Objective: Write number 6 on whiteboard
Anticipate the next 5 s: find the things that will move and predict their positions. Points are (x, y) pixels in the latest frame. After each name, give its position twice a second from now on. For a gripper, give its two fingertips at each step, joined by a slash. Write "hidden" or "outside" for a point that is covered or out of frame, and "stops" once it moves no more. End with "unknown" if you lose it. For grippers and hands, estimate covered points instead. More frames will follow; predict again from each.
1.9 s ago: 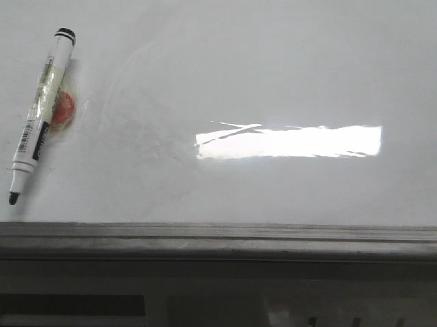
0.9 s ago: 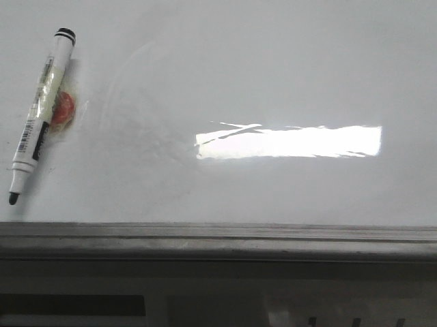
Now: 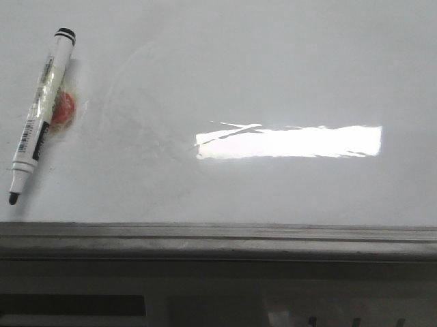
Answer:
white marker with taped red magnet: (42, 114) (42, 114) (42, 114) (42, 114) (42, 114) (42, 114) (42, 114) (42, 114) (42, 114) (42, 114) (55, 116)
left gripper: outside outside outside outside outside outside outside outside outside (72, 136)/(44, 129) (60, 144)/(44, 133)

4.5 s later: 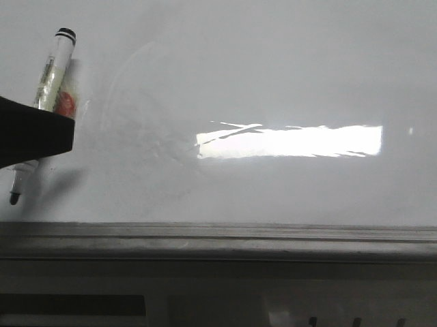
white marker with taped red magnet: (42, 114) (55, 116) (97, 98) (138, 80) (159, 69) (167, 68) (174, 64) (205, 18) (209, 30) (210, 58) (195, 52)
left gripper: (72, 136)/(44, 129) (60, 144)/(44, 133) (97, 135)/(79, 119) (135, 126)/(115, 105) (158, 123)/(136, 90) (166, 124)/(144, 87) (144, 115)/(119, 68) outside outside outside outside
right gripper: outside outside outside (412, 65)/(434, 48) (222, 41)/(245, 31) (171, 37)/(198, 32) (176, 34)/(203, 31) outside (208, 16)/(236, 23) (209, 34)/(238, 39) (194, 25)/(225, 29)

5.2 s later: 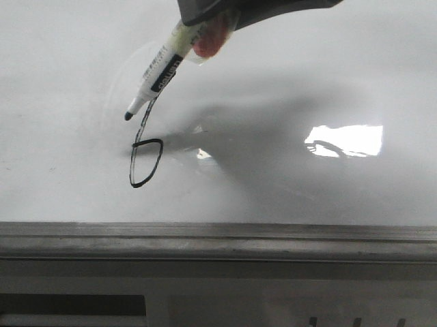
white marker with taped red magnet: (184, 40) (152, 50) (126, 58) (106, 69) (41, 116) (45, 102) (49, 100) (54, 101) stops
left gripper: outside outside (132, 104)/(109, 78) (117, 109)/(92, 87) (55, 139)/(30, 131) (61, 122)/(35, 124) (73, 117)/(32, 79) (87, 114)/(27, 24) outside outside outside
right gripper: (183, 11)/(215, 16) (148, 19)/(187, 24) (120, 25)/(163, 30) (116, 22)/(165, 29) (107, 23)/(182, 34) (107, 21)/(181, 33) (106, 19)/(180, 31) (105, 16)/(180, 29) outside outside outside

